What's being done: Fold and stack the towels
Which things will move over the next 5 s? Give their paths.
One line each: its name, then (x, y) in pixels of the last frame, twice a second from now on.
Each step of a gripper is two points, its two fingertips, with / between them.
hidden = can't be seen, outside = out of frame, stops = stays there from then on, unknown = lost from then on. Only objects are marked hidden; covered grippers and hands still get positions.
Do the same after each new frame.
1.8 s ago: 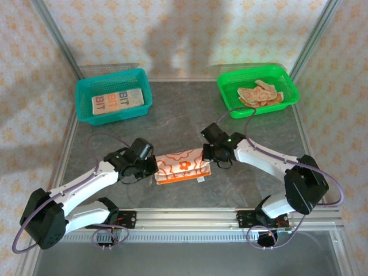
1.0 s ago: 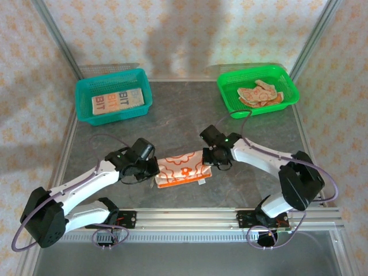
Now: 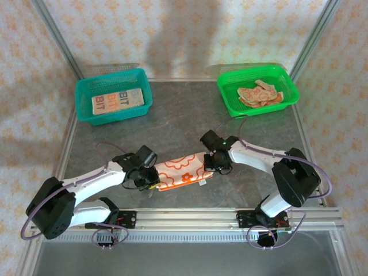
white towel with orange flowers: (183, 171) (183, 171) (182, 172) (182, 161) (179, 136) (168, 103) (145, 91) (139, 88) (136, 88) (133, 89) (130, 91)
robot's left gripper: (156, 184)/(158, 183) (153, 182)/(162, 178) (155, 180)/(164, 177) (162, 170)/(162, 170) (162, 125)/(162, 125) (156, 94)/(156, 94) (128, 87)/(128, 87) (118, 83)/(118, 83) (115, 90)/(115, 90) (113, 91)/(113, 91) (108, 96)/(108, 96)
robot's right gripper: (211, 169)/(211, 169) (206, 165)/(215, 165) (206, 158)/(216, 158) (207, 147)/(226, 148) (209, 135)/(230, 138) (205, 129)/(226, 131) (200, 127)/(221, 128) (201, 128)/(222, 128) stops

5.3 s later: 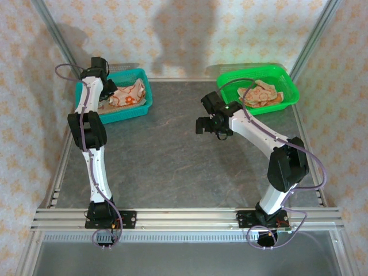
white towel with orange flowers: (127, 93) (126, 92) (125, 91) (119, 95) stops
orange rabbit-print towel: (260, 95) (260, 95) (260, 95) (260, 95) (260, 95) (260, 95) (261, 95) (259, 93) (243, 85) (220, 91) (200, 121)
robot's left gripper: (108, 95)/(108, 95) (107, 84)/(107, 84) (108, 84)/(108, 84) (97, 95)/(114, 88) (98, 99)/(116, 91) (117, 104)/(137, 96) (120, 120)/(140, 111) (119, 121)/(139, 112) (122, 121)/(141, 112) (120, 118)/(140, 110) (118, 121)/(139, 113)
robot's right gripper: (202, 130)/(222, 131) (201, 131)/(221, 131) (200, 131)/(221, 132) (201, 133)/(221, 134) (204, 129)/(224, 130) (237, 90)/(253, 99) (244, 92)/(254, 102) (248, 100)/(248, 100) (252, 60)/(252, 60) (221, 74)/(221, 74) (205, 104)/(205, 104)

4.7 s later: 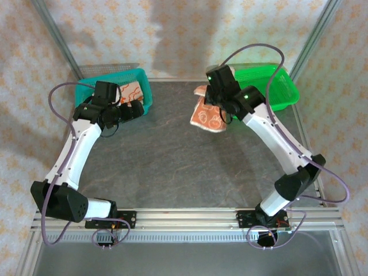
orange rabbit-print towel: (210, 110) (193, 128) (188, 129) (188, 129) (188, 129) (186, 130) (180, 137) (178, 138) (178, 138) (179, 137) (181, 123)
robot's left gripper: (119, 118)/(139, 110) (118, 125)/(139, 117) (133, 141)/(150, 134) (173, 151)/(182, 149) (185, 153)/(192, 152) (175, 156)/(175, 156) (148, 162)/(153, 162) (148, 162)/(157, 162) (151, 164)/(159, 163) (156, 162)/(156, 162) (161, 125)/(161, 125)
robot's right gripper: (216, 93)/(216, 93) (182, 106)/(192, 106) (186, 118)/(198, 118) (213, 128)/(224, 130) (218, 132)/(230, 133) (218, 132)/(229, 134) (211, 137)/(222, 139) (200, 153)/(208, 154) (198, 161)/(206, 161) (200, 160)/(201, 160) (204, 128)/(204, 128)

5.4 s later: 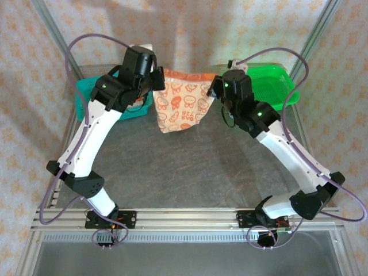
orange rabbit-print towel: (182, 99) (189, 95) (187, 109) (186, 118) (186, 122) (186, 129) (186, 131) (185, 132) stops
robot's left gripper: (157, 75)/(157, 75) (155, 71)/(155, 71) (148, 76)/(148, 76) (159, 73)/(159, 73) (164, 96)/(164, 96) (160, 116)/(160, 116) (161, 133)/(161, 133) (166, 144)/(166, 144) (164, 151)/(164, 151) (163, 145)/(163, 145) (160, 152)/(163, 151)
robot's right gripper: (218, 79)/(218, 79) (225, 63)/(225, 63) (228, 71)/(228, 71) (214, 69)/(214, 69) (210, 94)/(210, 94) (208, 114)/(208, 114) (210, 128)/(210, 128) (214, 139)/(214, 139) (211, 147)/(211, 147) (211, 144)/(211, 144) (209, 150)/(212, 151)

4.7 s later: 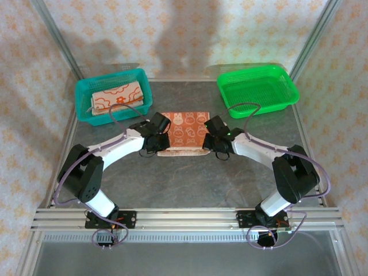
orange rabbit-print towel: (185, 133) (183, 135) (183, 135) (183, 143) (183, 148) (183, 152) (182, 156) (182, 156) (182, 156) (181, 155) (180, 144)
robot's left gripper: (162, 146)/(162, 146) (155, 154)/(167, 151) (164, 138)/(167, 137) (162, 151)/(163, 150) (159, 167)/(161, 167) (158, 137)/(158, 137) (156, 137)/(156, 137) (150, 132)/(155, 132) (151, 136)/(157, 135) (155, 134)/(155, 134) (155, 121)/(155, 121)
robot's right gripper: (210, 144)/(210, 144) (208, 150)/(214, 152) (202, 139)/(205, 140) (203, 148)/(204, 149) (205, 162)/(206, 162) (202, 130)/(202, 130) (205, 132)/(205, 132) (204, 129)/(208, 129) (204, 133)/(209, 133) (205, 133)/(205, 133) (206, 121)/(206, 121)

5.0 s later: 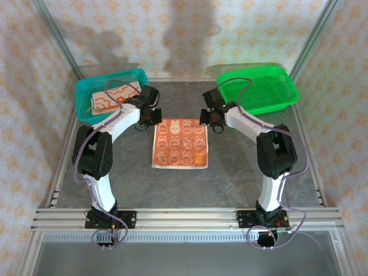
orange rabbit-print towel: (180, 144) (180, 148) (180, 153) (179, 155) (179, 156) (177, 159) (175, 161) (175, 162) (174, 163) (174, 165) (174, 166)
robot's left gripper: (155, 121)/(155, 121) (150, 140)/(151, 140) (144, 150)/(154, 148) (147, 157)/(153, 156) (152, 155)/(152, 155) (150, 154)/(150, 154) (146, 161)/(150, 160) (146, 162)/(147, 162) (144, 157)/(144, 157) (142, 168)/(142, 168) (140, 174)/(148, 172)
robot's right gripper: (206, 121)/(206, 121) (207, 139)/(208, 139) (205, 147)/(212, 148) (205, 154)/(209, 155) (208, 154)/(208, 154) (209, 151)/(209, 151) (204, 158)/(204, 158) (203, 160)/(203, 160) (204, 159)/(204, 159) (205, 166)/(205, 166) (203, 169)/(209, 170)

